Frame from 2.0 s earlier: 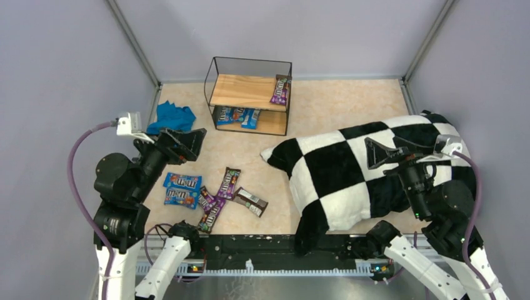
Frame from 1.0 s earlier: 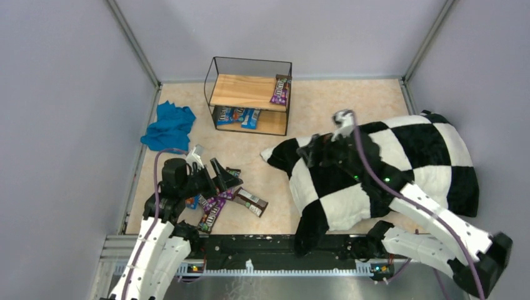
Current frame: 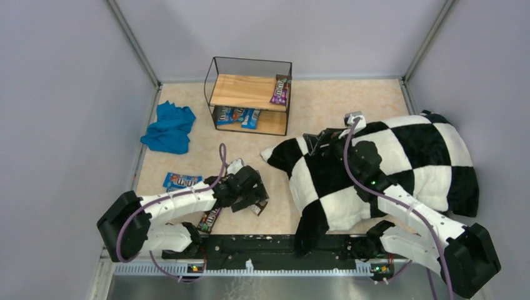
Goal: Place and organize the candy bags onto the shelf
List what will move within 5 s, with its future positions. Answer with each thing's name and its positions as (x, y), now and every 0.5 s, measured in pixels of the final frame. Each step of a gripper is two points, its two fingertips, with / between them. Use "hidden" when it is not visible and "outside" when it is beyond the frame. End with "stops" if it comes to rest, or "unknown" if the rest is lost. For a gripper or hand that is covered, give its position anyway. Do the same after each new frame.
purple M&M's bag: (250, 201) (251, 194) (253, 192) (251, 192) (253, 192) (256, 190) (258, 182) (260, 175) (264, 179) stops
robot's left gripper: (246, 205)/(266, 197) (241, 188)/(263, 187) (246, 184)/(269, 185) (243, 196)/(265, 199) (244, 192)/(263, 196) (250, 191)/(263, 194) (252, 189)/(261, 191) (253, 169)/(263, 171) (245, 119)/(259, 120) (244, 180)/(264, 184) (256, 177)/(275, 185)

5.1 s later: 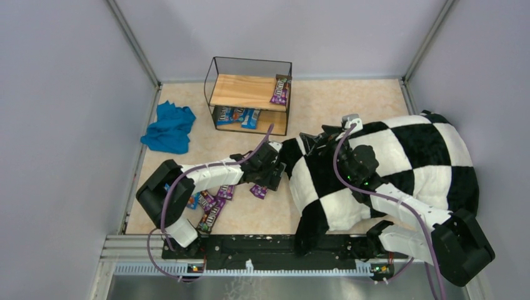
purple M&M's bag: (264, 182) (264, 183) (264, 176) (269, 165) (274, 164) (274, 164) (274, 164) (275, 164) (264, 130) (256, 77) (259, 86)
robot's left gripper: (258, 178)/(276, 185) (261, 181)/(272, 185) (260, 181)/(264, 182) (260, 123)/(266, 123) (253, 150)/(271, 152) (264, 165)/(274, 166) (269, 167)/(274, 168) (274, 168)/(274, 168) (261, 137)/(261, 137) (252, 80)/(252, 80) (256, 91)/(256, 91)

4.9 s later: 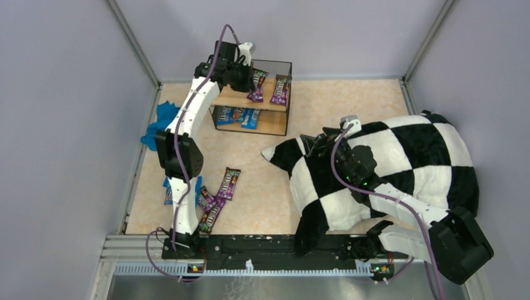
purple M&M's bag: (258, 85) (263, 86) (266, 86) stops
purple M&M's bag: (229, 183) (229, 183) (229, 183) (229, 183) (229, 183) (229, 183) (229, 183) (229, 184) (243, 185) (250, 182) (252, 181)
robot's left gripper: (255, 90)/(255, 90) (261, 91)/(261, 91) (262, 90)/(265, 90) (262, 90)/(267, 90) (261, 90)/(270, 90) (240, 101)/(258, 102) (221, 176)/(241, 175) (220, 185)/(241, 184) (240, 183)/(256, 184) (245, 178)/(264, 176) (239, 198)/(259, 194)

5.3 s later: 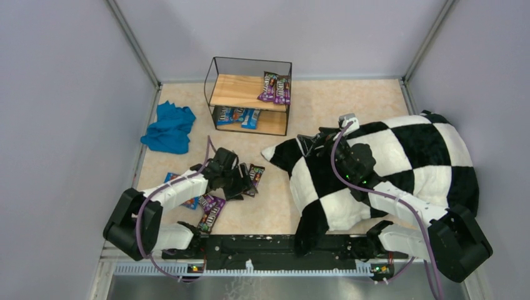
purple M&M's bag: (253, 180) (253, 180) (253, 180) (253, 180) (237, 130) (239, 89) (249, 83) (255, 84) (255, 86) stops
robot's left gripper: (243, 198)/(256, 191) (237, 199)/(244, 190) (242, 194)/(245, 189) (242, 189)/(242, 189) (234, 127)/(234, 127) (237, 78)/(237, 78) (246, 77)/(246, 77) (246, 91)/(246, 91) (248, 93)/(248, 93) (247, 95)/(247, 93) (244, 104)/(249, 93)

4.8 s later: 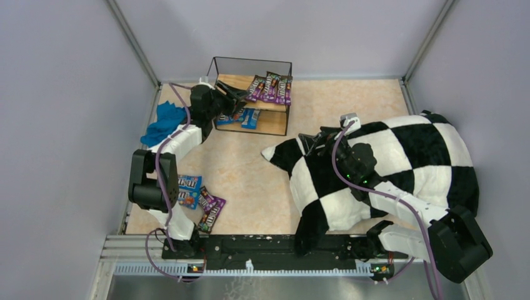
robot's left gripper: (244, 102)/(248, 92) (239, 114)/(250, 100) (229, 124)/(244, 122) (223, 151)/(239, 152) (223, 158)/(239, 159) (223, 155)/(239, 156) (223, 154)/(240, 155) (223, 154)/(239, 155) (221, 149)/(238, 150) (212, 163)/(231, 158) (188, 152)/(210, 147)
robot's right gripper: (300, 133)/(320, 127) (299, 132)/(319, 127) (303, 105)/(325, 107) (300, 98)/(321, 104) (299, 92)/(313, 102) (296, 84)/(307, 94) (288, 96)/(300, 103) (290, 100)/(303, 107) (298, 107)/(314, 113) (261, 152)/(278, 148) (227, 197)/(241, 197)

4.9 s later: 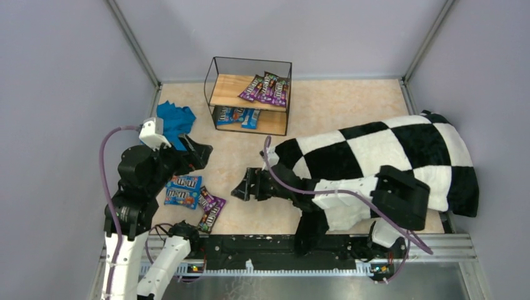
purple M&M's bag: (206, 199) (206, 199) (204, 199) (207, 196) (216, 190) (224, 184) (245, 166) (264, 139) (264, 131) (267, 130) (272, 128)
robot's left gripper: (189, 152)/(211, 146) (189, 155)/(211, 153) (193, 158)/(215, 157) (194, 159)/(215, 159) (196, 159)/(217, 160) (198, 158)/(219, 159) (229, 166)/(240, 162) (255, 168)/(256, 162) (268, 151)/(269, 145) (269, 141)/(268, 139) (269, 135)/(269, 134)
robot's right gripper: (232, 193)/(246, 191) (217, 205)/(226, 207) (212, 206)/(222, 209) (208, 204)/(215, 206) (203, 204)/(211, 206) (217, 198)/(217, 199) (251, 180)/(251, 180) (270, 146)/(270, 146) (270, 141)/(270, 141) (273, 138)/(273, 138) (283, 135)/(288, 137)

